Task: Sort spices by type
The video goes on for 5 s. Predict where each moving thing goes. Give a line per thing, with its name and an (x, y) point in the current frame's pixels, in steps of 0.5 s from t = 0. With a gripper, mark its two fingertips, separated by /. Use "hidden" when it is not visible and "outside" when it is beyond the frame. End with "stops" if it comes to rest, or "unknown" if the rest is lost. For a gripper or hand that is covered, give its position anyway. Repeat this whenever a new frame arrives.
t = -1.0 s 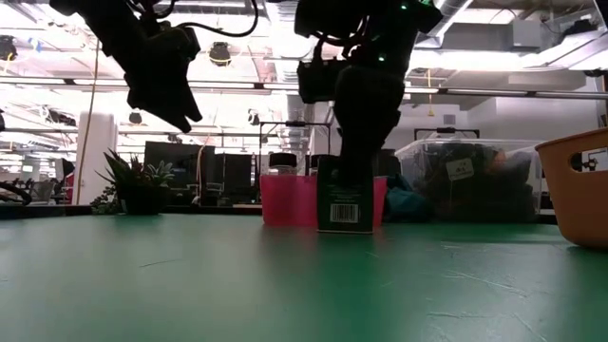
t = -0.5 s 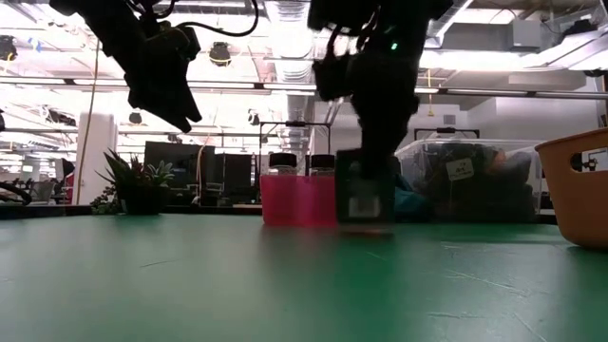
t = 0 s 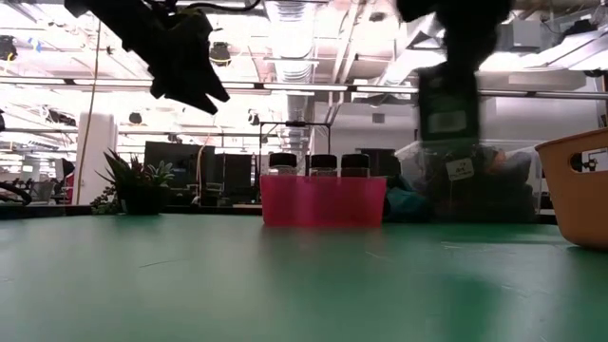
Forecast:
dark green spice tin: (448, 108) (554, 74) hidden hidden hidden hidden hidden hidden hidden hidden hidden
robot's left gripper: (217, 111)/(227, 101) (219, 110)/(229, 100) (225, 105)/(235, 92) (225, 105)/(234, 91) (225, 105)/(234, 91) (225, 109)/(234, 91) (232, 88)/(238, 65) (221, 77)/(226, 51) (186, 81)/(191, 64) (183, 90)/(186, 71) (176, 127)/(179, 108)
robot's right gripper: (443, 99)/(446, 106) (546, 64)/(549, 69) outside outside outside outside (575, 52)/outside (412, 29)/(424, 68) (423, 47)/(424, 76) (456, 46)/(453, 69) (467, 69)/(464, 88)

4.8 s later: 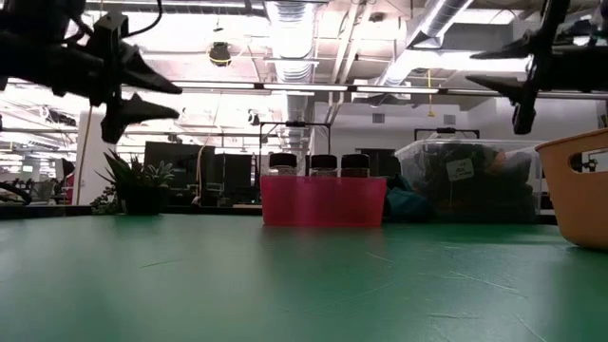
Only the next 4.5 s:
robot's left gripper: (179, 112)/(182, 93) (165, 152)/(167, 132) (168, 137)/(172, 119) (164, 146)/(168, 133) stops
robot's right gripper: (468, 55)/(464, 76) (465, 81)/(464, 97) (476, 40)/(472, 55) (463, 100)/(463, 111) (463, 105)/(464, 115) stops

